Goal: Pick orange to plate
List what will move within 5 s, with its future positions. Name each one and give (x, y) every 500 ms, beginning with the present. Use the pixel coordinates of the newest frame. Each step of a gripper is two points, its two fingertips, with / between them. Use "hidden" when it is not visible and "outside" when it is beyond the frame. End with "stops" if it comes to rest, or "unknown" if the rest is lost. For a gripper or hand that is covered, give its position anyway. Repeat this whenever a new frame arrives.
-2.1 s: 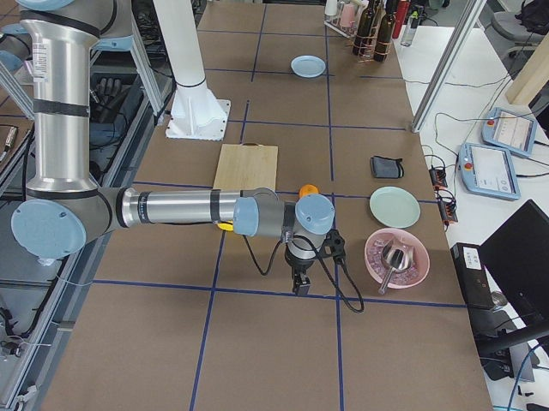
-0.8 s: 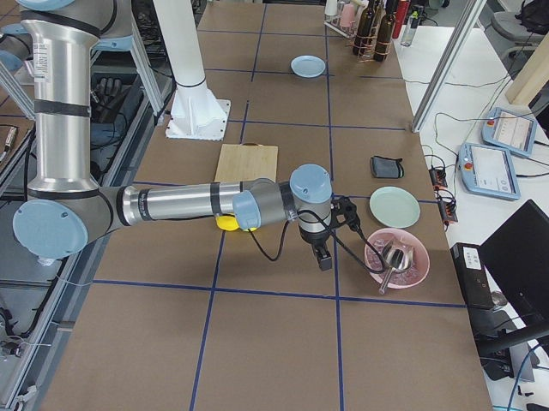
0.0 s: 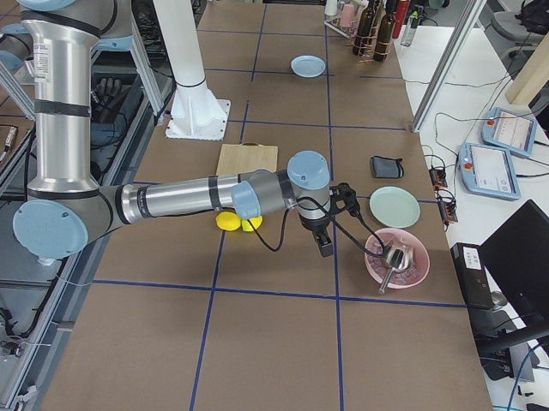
light blue plate: (308, 66) (308, 66) (308, 66) (308, 66) (310, 68) (314, 73) (326, 88) (321, 102) (314, 117) (311, 125) (311, 125)
robot's left gripper: (329, 4)/(323, 10) (317, 36)/(315, 43) (310, 52)/(310, 57) (309, 56)/(309, 60) (309, 59)/(309, 59) (313, 59)/(313, 59) (324, 80)/(324, 80) (311, 107)/(311, 107) (308, 111)/(308, 111) (311, 85)/(310, 92) (328, 36)/(322, 46)

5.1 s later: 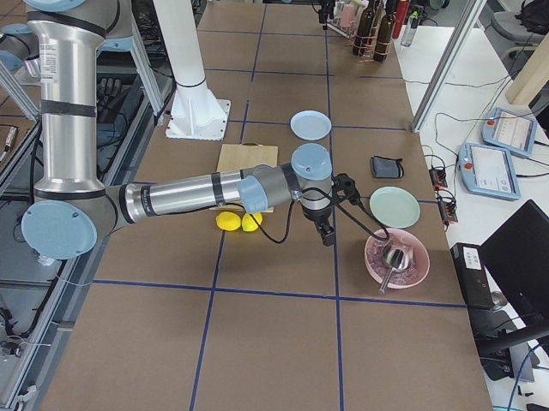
orange: hidden hidden (309, 194) (309, 194) (309, 194) (310, 191) (311, 187) (313, 182) (316, 156) (318, 131) (316, 122)
robot's left gripper: (329, 28)/(323, 38) (321, 4)/(315, 11) outside stops
robot's right gripper: (314, 218)/(326, 243) (314, 216)/(327, 240) (313, 209)/(324, 233) (312, 181)/(320, 203) (311, 176)/(317, 194) (310, 181)/(316, 199) (306, 186)/(313, 203) (309, 185)/(315, 200) (316, 157)/(321, 170) (323, 121)/(325, 131) (318, 114)/(319, 124)

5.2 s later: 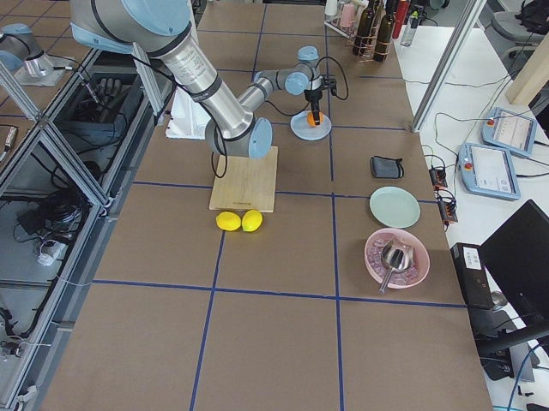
robot's right gripper: (316, 116)/(317, 126) (316, 118)/(317, 127) (325, 108)/(326, 121) (346, 125)/(353, 142) (361, 170)/(375, 190) (351, 223)/(365, 248) (320, 265)/(327, 295) (305, 275)/(310, 306) (295, 281)/(299, 312) (295, 277)/(299, 308) (294, 276)/(298, 307)

